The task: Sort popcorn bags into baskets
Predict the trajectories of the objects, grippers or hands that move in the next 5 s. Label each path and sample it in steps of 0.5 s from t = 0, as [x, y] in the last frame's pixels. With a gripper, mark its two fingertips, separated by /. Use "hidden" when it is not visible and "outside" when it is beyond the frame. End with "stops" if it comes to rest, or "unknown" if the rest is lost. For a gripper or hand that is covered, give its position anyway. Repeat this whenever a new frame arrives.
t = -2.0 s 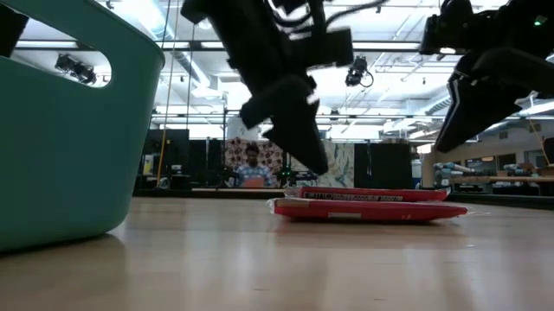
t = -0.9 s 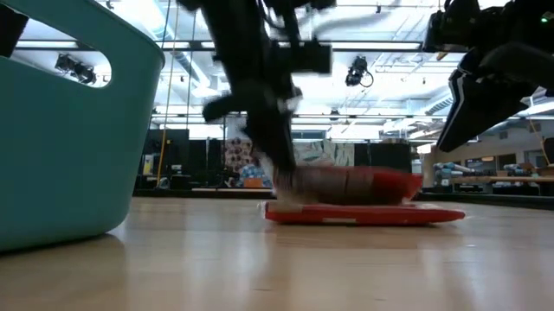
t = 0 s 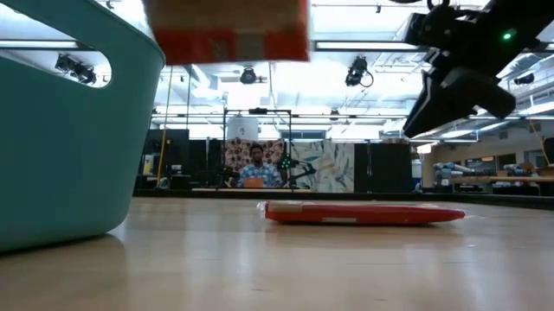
red popcorn bag: [227, 16] [65, 4] [42, 36] [24, 57] [22, 76] stops
red popcorn bag: [363, 213] [363, 213] [363, 213] [363, 213] [363, 213] [363, 213] [363, 213] [363, 213] [363, 213] [360, 211] [354, 185]
robot's left gripper: outside outside outside outside outside outside [194, 13]/[191, 10] [226, 16]/[220, 12] [245, 44]/[243, 43] [233, 50]/[230, 48] [233, 59]/[225, 56]
robot's right gripper: [407, 136]/[407, 131] [396, 142]/[394, 137] [385, 146]/[383, 142] [386, 148]/[384, 143] [384, 151]/[382, 147] [368, 140]/[364, 138] [386, 108]/[375, 110] [422, 167]/[406, 163] [389, 209]/[373, 193] [369, 223]/[361, 213] [373, 179]/[373, 179]

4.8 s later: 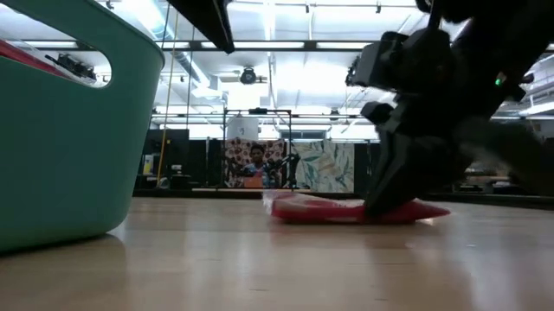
red popcorn bag: [357, 208] [351, 150] [345, 92] [327, 52] [274, 33] [117, 3] hidden [24, 47] [34, 57] [39, 77] [82, 117]
robot's left gripper: [233, 51]/[228, 49] [240, 69]/[224, 65] [284, 54]/[275, 48] [285, 56]/[280, 54] [236, 32]/[233, 32] outside outside outside outside outside outside
robot's right gripper: [369, 215]/[368, 214] [367, 129]/[367, 129] [354, 57]/[354, 57] [339, 9]/[339, 9] outside outside [370, 7]/[369, 9] outside outside stops

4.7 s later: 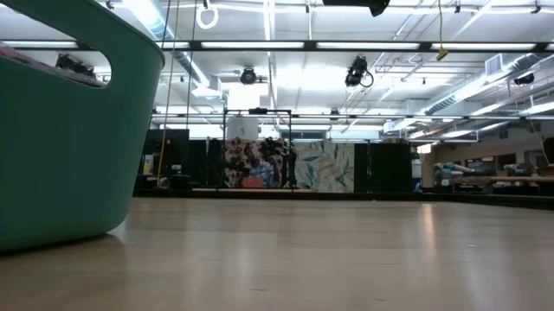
red popcorn bag: [42, 85] [108, 138] [175, 191] [189, 202] [189, 202] [189, 202] [189, 202] [195, 203] [202, 202] [210, 193] [220, 178]
robot's left gripper: outside outside [134, 10]/[124, 11] [194, 120]/[189, 123] [195, 167]/[196, 167] [173, 175]/[178, 170] [181, 182]/[193, 175] [176, 205]/[189, 200] [188, 204]/[191, 202] [205, 178]/[205, 178] [219, 155]/[219, 155]
robot's right gripper: outside/[323, 2] [320, 36]/[320, 38] [280, 113]/[277, 113] [292, 142]/[290, 143] [293, 155]/[290, 155] [288, 152]/[286, 151] [295, 159]/[291, 156] [297, 154]/[290, 151] [294, 155]/[289, 152] [296, 161]/[291, 157] [291, 147]/[287, 152]

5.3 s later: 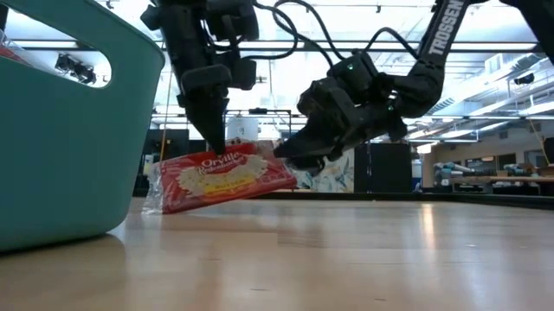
red popcorn bag: [222, 177] [228, 174] [225, 158] [223, 142] [210, 114] [164, 50] hidden [3, 17] [0, 36] [0, 39] hidden
robot's left gripper: [223, 154]/[223, 154] [230, 149]/[231, 149] [242, 132]/[246, 123] [224, 134]/[225, 124] [207, 132]/[207, 130] [147, 39]/[145, 31] outside outside outside outside outside
robot's right gripper: [276, 150]/[272, 162] [260, 153]/[260, 155] [256, 146]/[256, 146] [256, 111]/[255, 112] [266, 108]/[264, 111] [300, 92]/[295, 97] [310, 120]/[302, 124] [306, 112]/[300, 115] stops

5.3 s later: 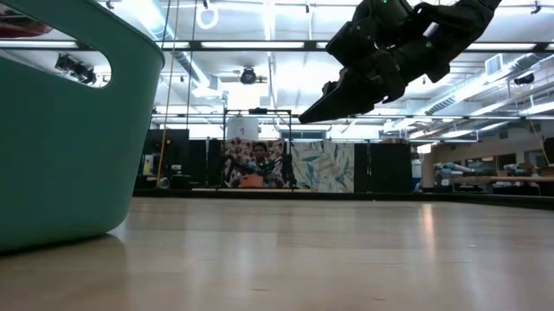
robot's left gripper: [69, 13]/outside [181, 43]/[174, 43] [221, 14]/[221, 14] [200, 23]/[200, 23] [167, 25]/[167, 24] [150, 30]/[150, 30] [140, 33]/[140, 33] [138, 28]/[138, 28] [129, 18]/[128, 18] [128, 36]/[128, 36] [129, 42]/[127, 41]
robot's right gripper: [306, 115]/[300, 118] [329, 93]/[324, 99] [342, 70]/[336, 77] [357, 41]/[353, 49] [375, 64]/[375, 70] [392, 67]/[391, 70] [404, 73]/[404, 74] [410, 97]/[410, 98] stops

